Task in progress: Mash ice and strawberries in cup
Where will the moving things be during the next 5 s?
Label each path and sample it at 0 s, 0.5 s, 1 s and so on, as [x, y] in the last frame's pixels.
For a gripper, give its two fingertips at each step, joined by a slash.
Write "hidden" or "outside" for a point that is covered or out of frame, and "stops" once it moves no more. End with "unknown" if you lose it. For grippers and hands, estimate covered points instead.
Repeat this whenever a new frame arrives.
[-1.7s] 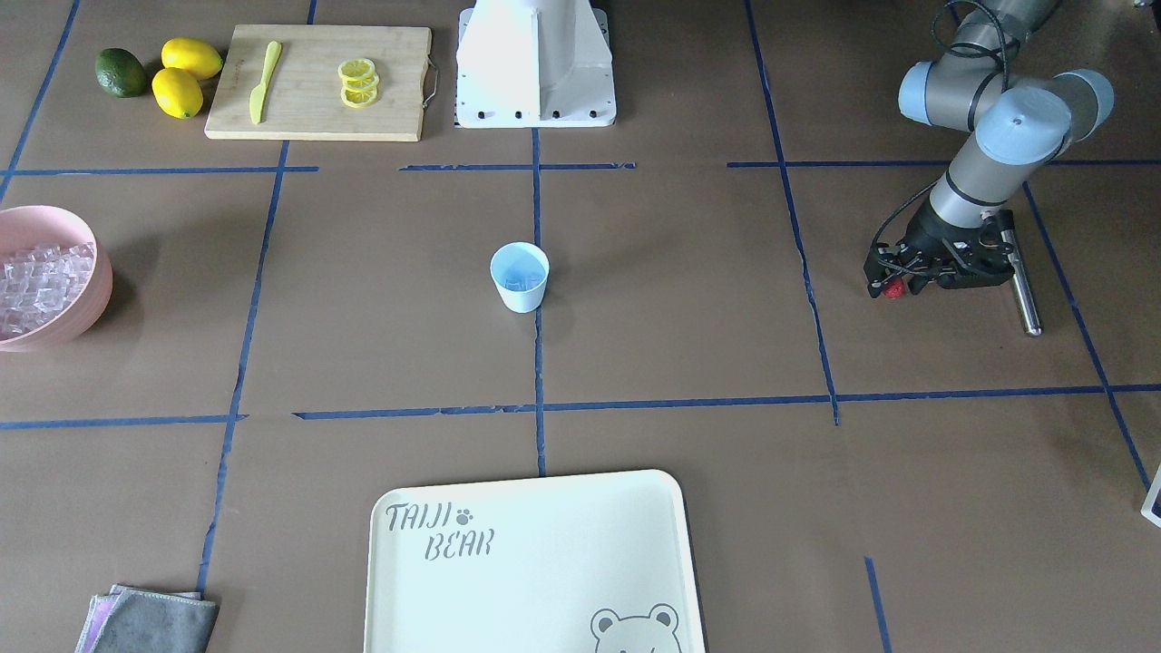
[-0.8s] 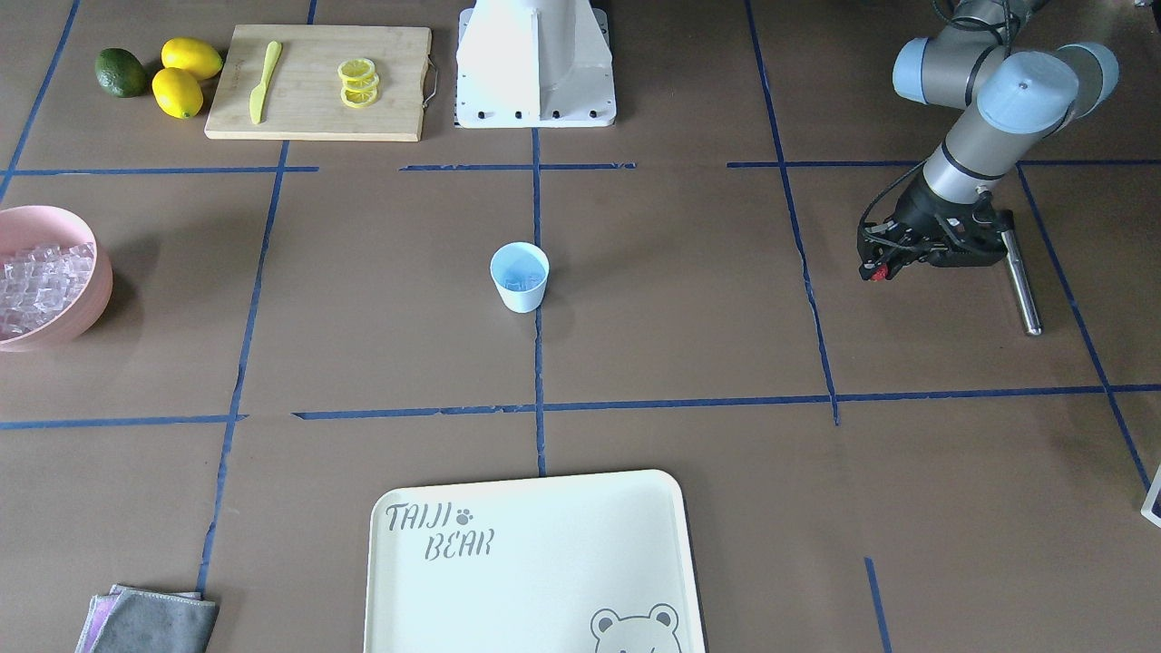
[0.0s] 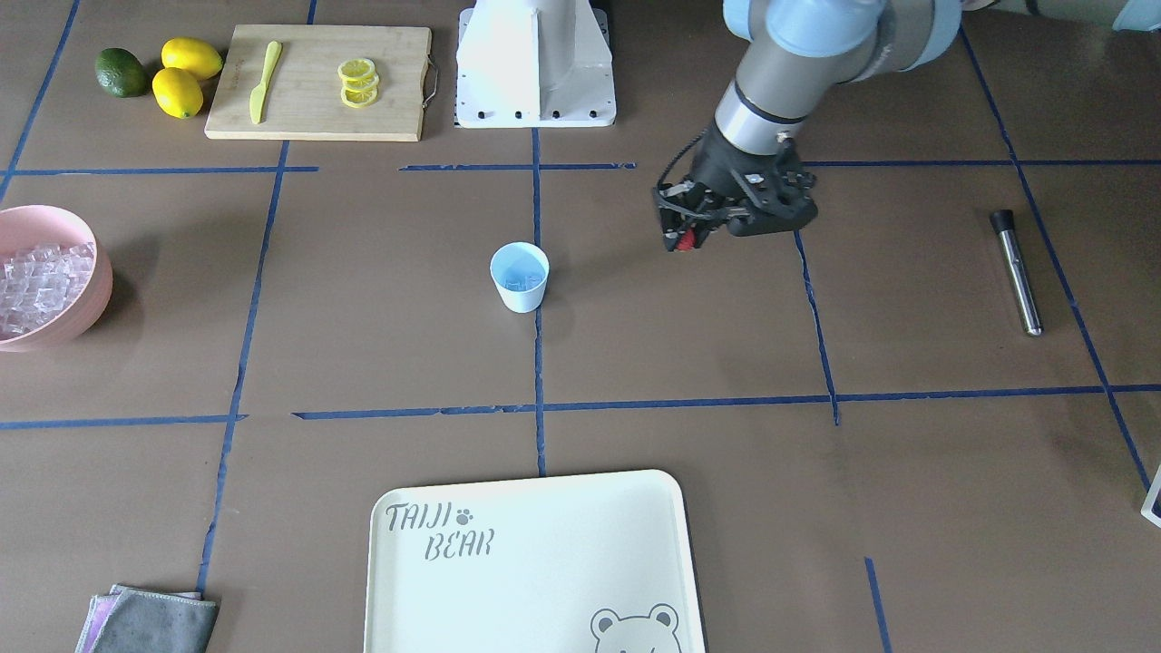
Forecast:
red strawberry: [686, 239] [628, 245] [570, 251] [523, 262] [517, 289] stops
robot's left gripper: [676, 241]/[654, 243] [554, 237]/[531, 240] [533, 254]/[510, 258] [531, 259]/[508, 263] [543, 254]/[493, 261] [563, 256]/[497, 263] [674, 265]/[606, 270] [835, 252]/[762, 252] [993, 242]/[918, 240] [1056, 238]/[986, 236] [1070, 273]/[1008, 272]

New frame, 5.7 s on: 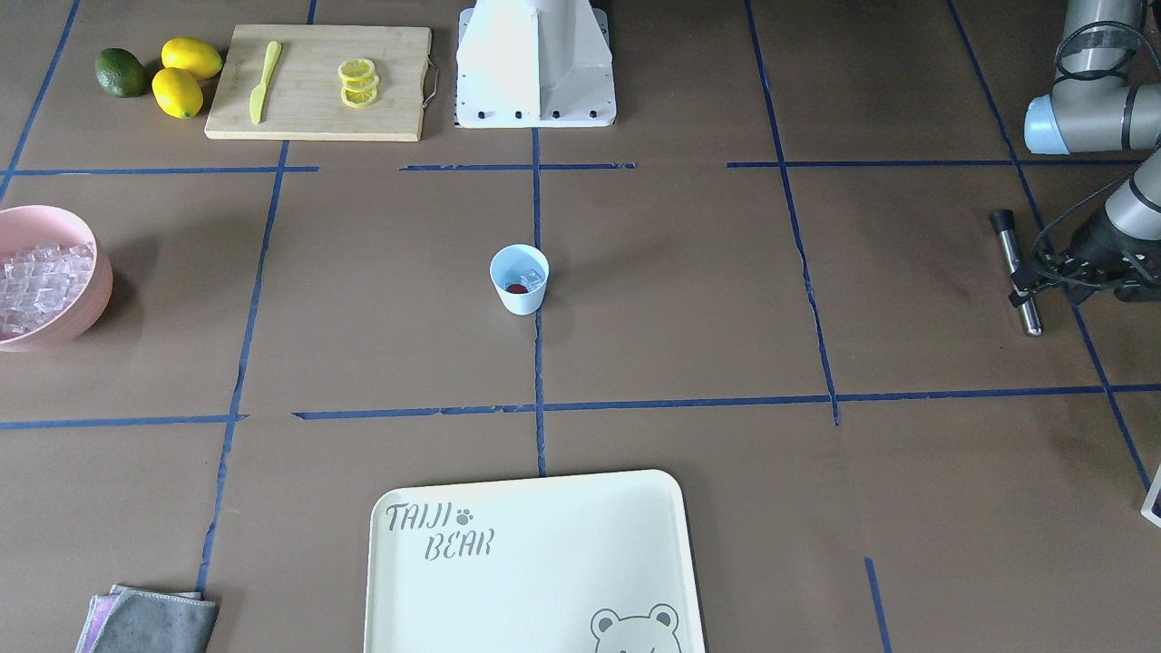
metal muddler with black tip: [1018, 272] [1018, 272] [1018, 272] [1015, 271] [1003, 267] [990, 262] [947, 267] [866, 283] [798, 272] [735, 252] [651, 214]
robot's left gripper: [1068, 302]/[1013, 304] [1064, 311]/[1009, 314] [1044, 309]/[992, 311] [1033, 308]/[996, 310] [1019, 307]/[1002, 307] [1009, 300]/[991, 297] [975, 315]/[954, 307] [885, 321]/[862, 311] [832, 272]/[809, 256] [761, 253]/[735, 239] [664, 222]/[641, 207]

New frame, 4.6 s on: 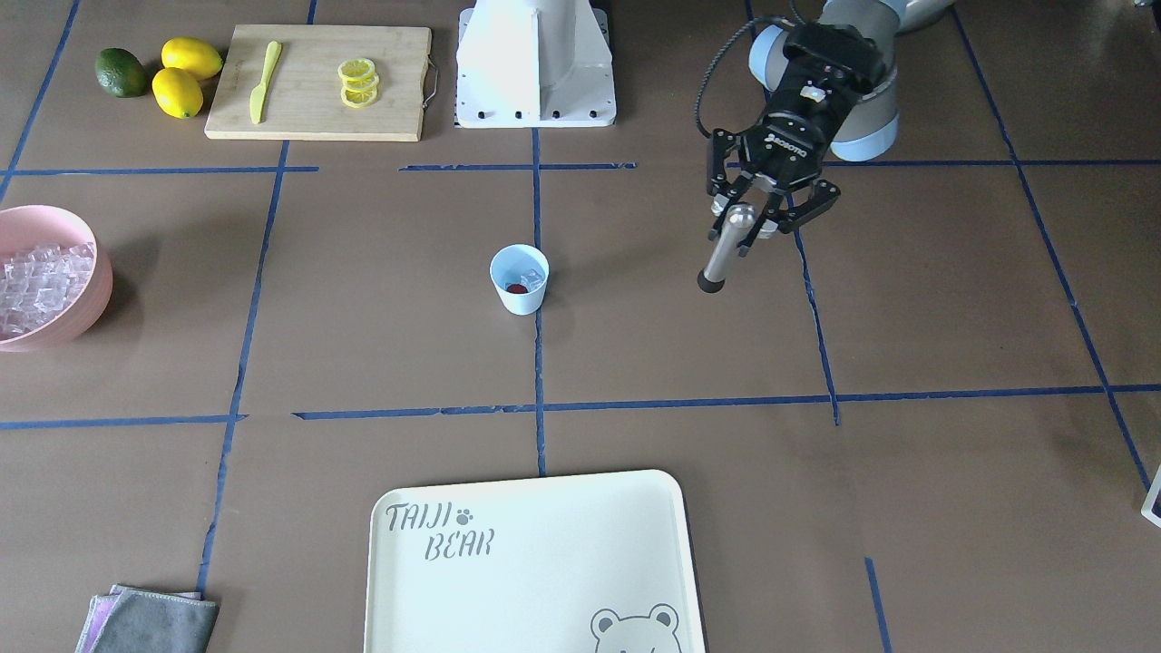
metal muddler with black tip: [724, 249] [636, 206] [570, 185] [551, 205] [531, 226] [517, 245] [518, 258] stops
robot's left gripper: [735, 250]/[709, 237] [652, 215]/[629, 200] [556, 168]/[536, 150] [537, 204]/[518, 187] [521, 228]/[502, 211] [517, 249]/[497, 233] [518, 261]/[499, 245] stops

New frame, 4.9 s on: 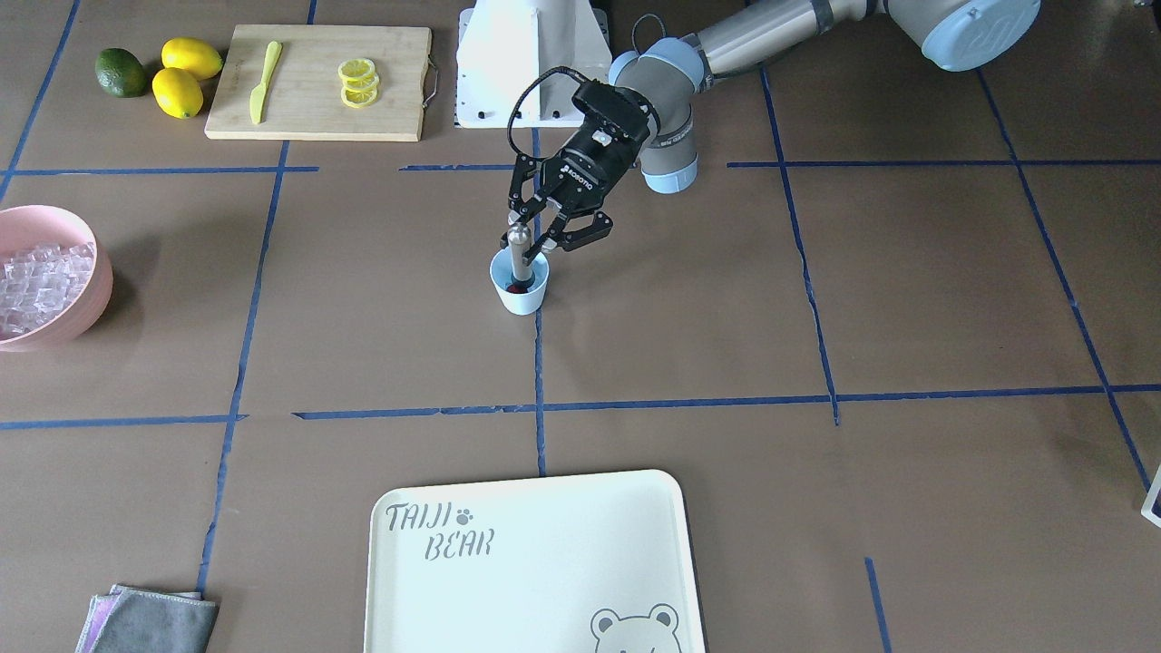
metal muddler with black tip: [519, 261] [519, 242] [560, 253] [627, 285] [764, 292] [900, 291] [1005, 277] [1027, 274] [1044, 274] [1048, 278] [1039, 284]
robot's left gripper: [519, 260]/[500, 246] [519, 239]/[499, 223] [542, 210]/[520, 190] [677, 336]/[656, 320] [837, 346]/[822, 339] [964, 330]/[952, 330] [1023, 320]/[1009, 320] [1052, 313]/[1035, 313] [1069, 313]/[1051, 314] [1068, 313]/[1050, 314] [1085, 308]/[1039, 311]

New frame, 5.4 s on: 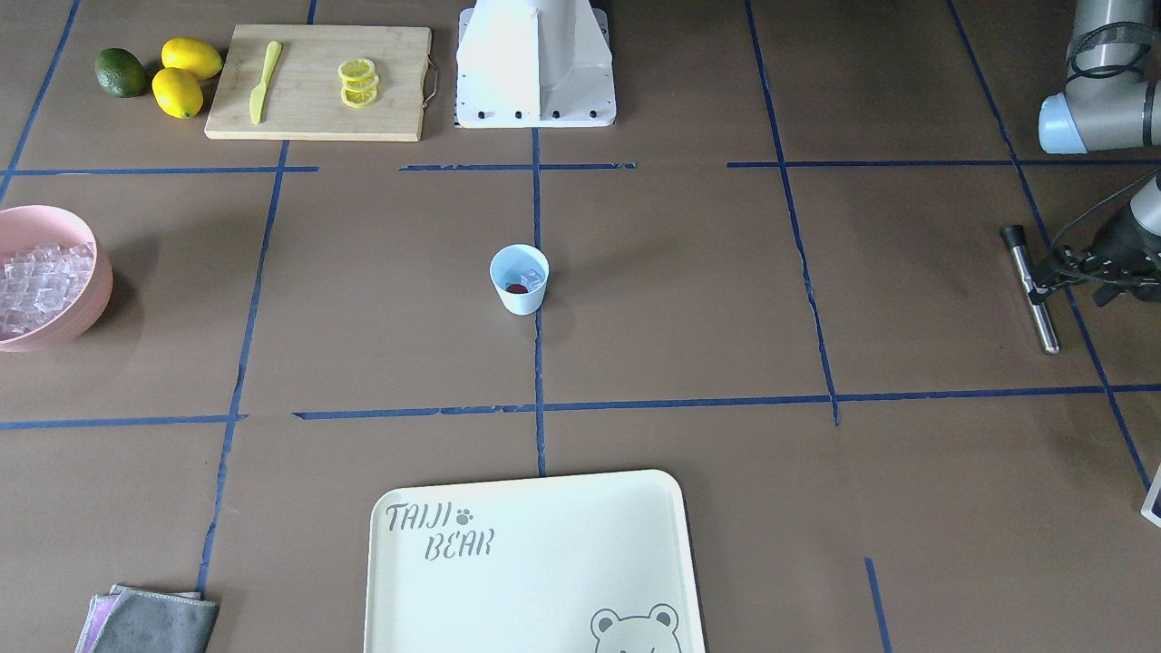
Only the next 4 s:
robot's left gripper: [1094, 304]/[1034, 303] outside/[1107, 275] outside outside stops

